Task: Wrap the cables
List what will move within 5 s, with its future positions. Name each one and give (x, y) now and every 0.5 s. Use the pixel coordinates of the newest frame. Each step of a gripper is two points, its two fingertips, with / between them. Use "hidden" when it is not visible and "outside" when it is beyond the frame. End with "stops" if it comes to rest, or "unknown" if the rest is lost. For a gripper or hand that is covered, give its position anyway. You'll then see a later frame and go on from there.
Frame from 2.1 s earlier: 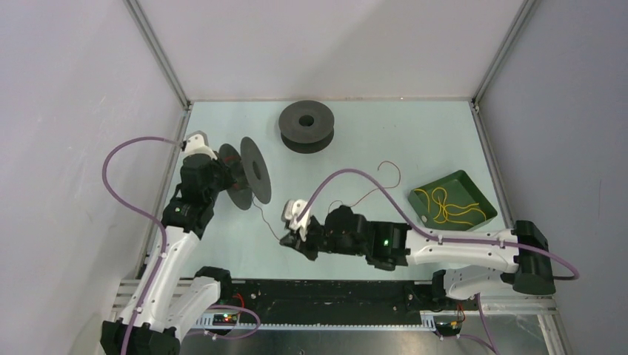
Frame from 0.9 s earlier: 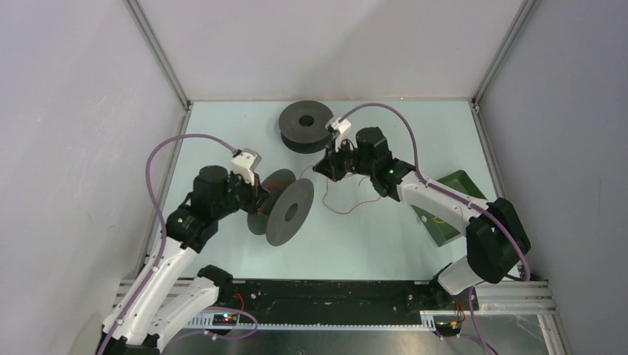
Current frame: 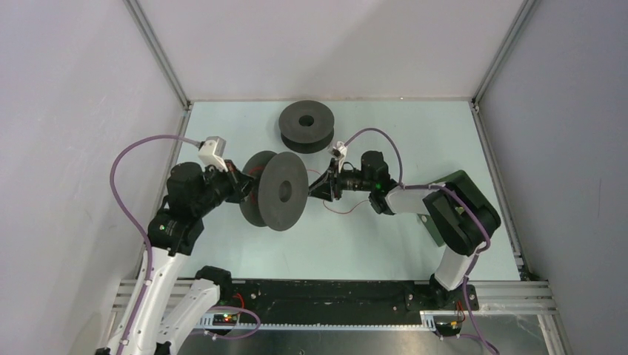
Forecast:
dark gray perforated spool: (274, 190) (269, 184) (264, 171) (258, 156) (255, 154) (255, 166) (255, 179) (261, 187) (270, 197) stops
thin red wire: (320, 188) (314, 190) (307, 194) (302, 205) (298, 208) (295, 203) (293, 198) (294, 195) (301, 196) (311, 189) (312, 185)
robot's left gripper: (257, 179)/(257, 179) (250, 176)/(250, 176) (244, 165)/(244, 165) (237, 155)/(237, 155) (233, 152)/(233, 152) (230, 153)/(230, 153) (240, 169)/(240, 169) (249, 174)/(249, 174) (265, 182)/(265, 182) (267, 185)/(267, 185) (266, 188)/(266, 188)
robot's right gripper: (307, 192)/(309, 188) (306, 201)/(307, 196) (298, 209)/(299, 207) (296, 220)/(296, 220) (301, 229)/(301, 229) (301, 226)/(301, 226) (288, 201)/(288, 201) (279, 185)/(279, 185) (300, 174)/(300, 174) (311, 174)/(311, 174) (312, 178)/(312, 176)

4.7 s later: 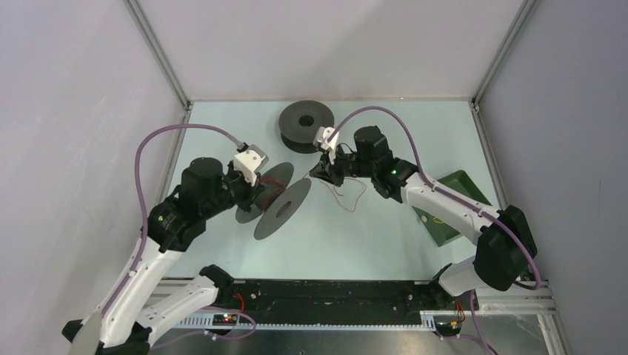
dark gray perforated spool: (273, 198) (270, 198) (268, 198) (260, 183) (247, 161) (247, 168) (247, 177) (253, 187) (266, 191) (273, 190) (275, 184)
thin red wire: (314, 182) (310, 188) (305, 193) (298, 181) (289, 188) (280, 192) (272, 195) (272, 195) (291, 180) (296, 175) (289, 180)
robot's left gripper: (267, 185)/(267, 185) (263, 186)/(263, 186) (255, 183)/(255, 183) (243, 171)/(243, 171) (226, 159)/(226, 159) (222, 161)/(222, 161) (228, 169)/(228, 169) (240, 174)/(240, 174) (265, 180)/(265, 180) (265, 177)/(265, 177) (259, 170)/(259, 170)
robot's right gripper: (311, 173)/(311, 172) (312, 191)/(313, 187) (312, 205)/(313, 201) (313, 206)/(313, 206) (299, 209)/(299, 209) (287, 212)/(287, 212) (289, 188)/(289, 187) (280, 171)/(280, 171) (304, 154)/(305, 154) (312, 168)/(313, 166) (312, 182)/(313, 180)

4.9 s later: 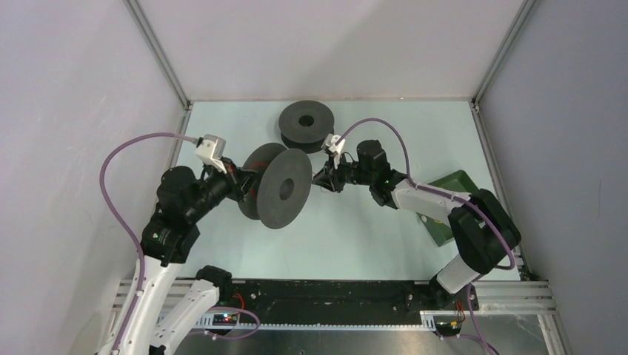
dark gray perforated spool: (275, 185) (276, 176) (276, 169) (273, 165) (272, 164) (271, 163) (268, 161) (257, 162) (259, 175) (272, 186) (285, 195)
thin red wire: (289, 180) (286, 175) (285, 174) (285, 174) (284, 174) (279, 174) (275, 175) (264, 183) (264, 185) (276, 190) (288, 195)
robot's left gripper: (259, 171)/(259, 171) (257, 163)/(257, 163) (255, 157)/(255, 157) (252, 155)/(252, 155) (250, 155)/(250, 155) (249, 154)/(249, 154) (246, 153)/(246, 153) (233, 149)/(233, 149) (247, 163)/(247, 163) (264, 181)/(264, 181) (281, 190)/(281, 190)
robot's right gripper: (312, 181)/(313, 178) (308, 189)/(309, 185) (303, 197)/(306, 188) (319, 183)/(327, 172) (327, 182)/(336, 166) (306, 205)/(314, 183) (306, 190)/(307, 189) (296, 207)/(296, 207) (287, 198)/(287, 198) (295, 178)/(295, 178) (314, 186)/(314, 186)

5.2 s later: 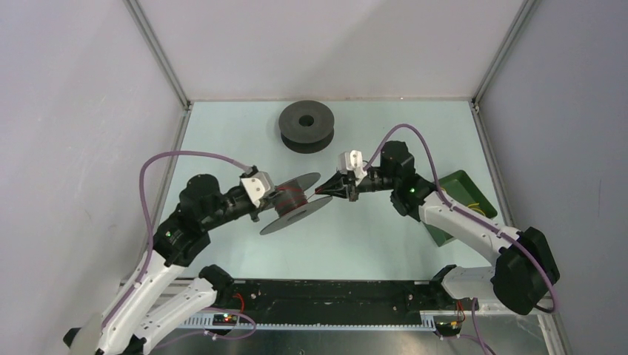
dark gray perforated spool: (291, 200) (292, 202) (290, 201) (295, 198) (297, 194) (297, 188) (295, 184) (292, 179) (292, 176) (294, 175) (291, 167)
thin red wire: (294, 197) (294, 198) (293, 197) (296, 193) (296, 187) (294, 183) (292, 179) (290, 175) (292, 176) stops
robot's left gripper: (283, 189)/(283, 189) (284, 192)/(284, 192) (280, 190)/(280, 190) (282, 185)/(282, 185) (280, 181)/(280, 181) (275, 174)/(275, 174) (272, 170)/(272, 170) (267, 165)/(267, 165) (266, 164)/(266, 164) (271, 163)/(271, 163) (266, 156)/(266, 156)
robot's right gripper: (316, 190)/(316, 190) (319, 197)/(319, 197) (322, 199)/(322, 198) (316, 197)/(316, 197) (313, 190)/(313, 190) (310, 181)/(310, 181) (309, 177)/(309, 177) (315, 177)/(315, 174) (339, 166)/(339, 163) (350, 166)/(350, 161) (337, 186)/(337, 178)

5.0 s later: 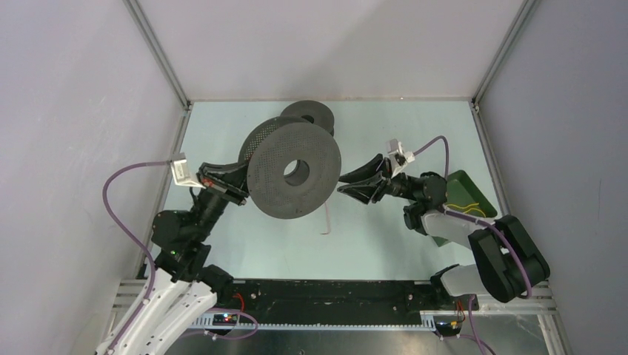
dark gray perforated spool: (290, 167) (287, 154) stops
robot's right gripper: (338, 186)/(338, 177) (342, 195)/(347, 180) (335, 207)/(338, 192) (333, 207)/(337, 194) (336, 210)/(340, 197) (332, 215)/(334, 204) (331, 214)/(332, 207) (324, 211)/(324, 209) (331, 209)/(333, 201) (333, 212)/(334, 202) (332, 216)/(332, 207)

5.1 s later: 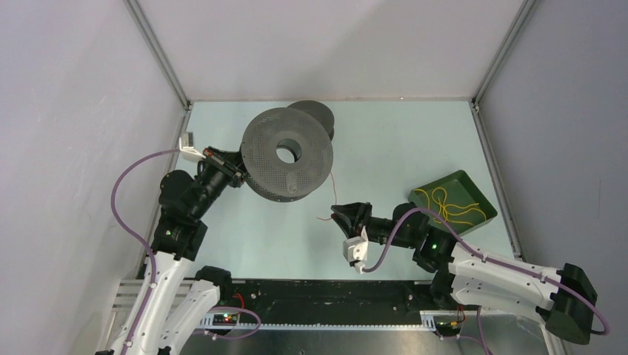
dark gray perforated spool: (286, 155) (285, 156) (280, 156) (273, 153) (270, 150) (265, 150) (267, 153) (269, 153) (273, 152) (280, 153) (286, 155)
thin red wire: (303, 170) (299, 170) (285, 169) (273, 164) (267, 161) (260, 158) (261, 160) (264, 160) (268, 160) (276, 161) (282, 163)
robot's left gripper: (262, 150)/(262, 150) (262, 150)/(262, 150) (255, 152)/(255, 152) (252, 155)/(252, 155) (250, 158)/(250, 158) (246, 158)/(246, 158) (247, 159)/(247, 159) (249, 161)/(249, 161) (252, 160)/(252, 160) (261, 160)/(261, 160) (266, 161)/(266, 161)
robot's right gripper: (331, 215)/(331, 209) (325, 213)/(325, 213) (289, 182)/(289, 182) (276, 182)/(276, 182) (260, 178)/(260, 178) (250, 170)/(250, 170) (251, 171)/(252, 169) (252, 176)/(255, 172) (255, 180)/(258, 174) (264, 183)/(268, 177) (278, 189)/(281, 183)

